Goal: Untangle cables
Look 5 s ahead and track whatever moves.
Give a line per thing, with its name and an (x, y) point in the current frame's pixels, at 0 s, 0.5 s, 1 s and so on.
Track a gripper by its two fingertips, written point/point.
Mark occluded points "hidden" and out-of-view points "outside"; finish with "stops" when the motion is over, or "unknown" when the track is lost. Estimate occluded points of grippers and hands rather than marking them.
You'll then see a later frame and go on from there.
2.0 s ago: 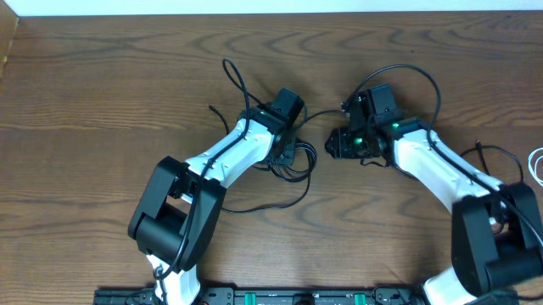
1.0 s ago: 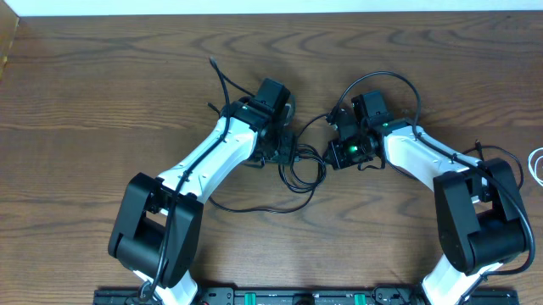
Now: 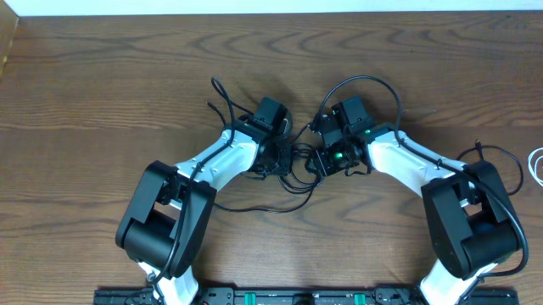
short black USB cable: (277, 170) (273, 167) (269, 164) (266, 161) (270, 163) (278, 163) (277, 165) (275, 166) stops
long black cable: (399, 166) (398, 165) (397, 164) (397, 162) (396, 160) (387, 158) (373, 157) stops
robot's left gripper: (280, 168)/(289, 168) (278, 169)/(289, 169) (274, 167)/(290, 168) (258, 156)/(275, 155) (245, 154)/(261, 152) (219, 153)/(234, 147) (214, 153)/(229, 146) (206, 140)/(228, 128) (198, 134)/(222, 121) stops
robot's right gripper: (307, 167)/(318, 163) (314, 161)/(314, 161) (310, 148)/(310, 148) (317, 142)/(317, 142) (348, 163)/(348, 163) (374, 183)/(374, 183) (333, 194)/(359, 193) (311, 160)/(336, 157) (280, 170)/(301, 153) (279, 169)/(279, 168) (262, 160)/(275, 143)

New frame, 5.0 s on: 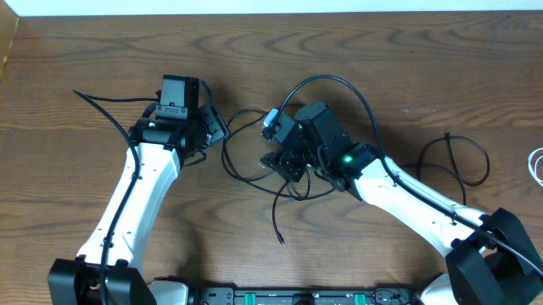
short black USB cable: (273, 167) (273, 167) (273, 167) (273, 167) (273, 167) (274, 166) (279, 164) (290, 167) stops
long black cable: (369, 157) (369, 157) (369, 157) (369, 157) (368, 158) (368, 157) (370, 156) (399, 142) (434, 138) (440, 147) (442, 147)
robot's left gripper: (198, 137)/(222, 124) (184, 143)/(220, 124) stops
robot's right gripper: (262, 160)/(275, 143) (262, 180)/(280, 155) (264, 182)/(284, 156) (271, 180)/(280, 169) (257, 158)/(263, 149) (256, 193)/(264, 165) (261, 170)/(261, 170) (320, 90)/(320, 90) (485, 106)/(485, 106) (494, 149)/(523, 164) (386, 134)/(414, 142)

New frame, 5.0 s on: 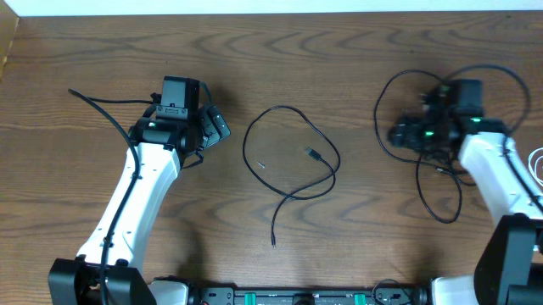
short black USB cable: (290, 167) (288, 168) (305, 153) (334, 128) (354, 135) (361, 140) stops
robot's right gripper: (386, 134)/(414, 142) (318, 163)/(342, 158) (334, 154)/(334, 154) (386, 110)/(386, 110) (425, 120)/(426, 120) (405, 119)/(450, 123) (405, 120)/(450, 125) (405, 120)/(450, 125) (405, 120)/(450, 125) (405, 120)/(450, 125) (434, 77)/(494, 75)

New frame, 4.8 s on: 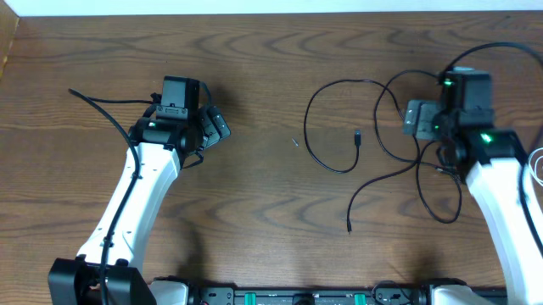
robot's left gripper: (183, 144)/(219, 125) (183, 144)/(219, 125) (183, 144)/(219, 125) (183, 144)/(219, 125) (183, 144)/(219, 125) (181, 142)/(218, 123) (176, 154)/(212, 135) (167, 142)/(207, 133) (167, 173)/(207, 168) stops
robot's right gripper: (413, 109)/(461, 114) (439, 116)/(506, 110) (416, 162)/(472, 158) (404, 173)/(453, 168) stops

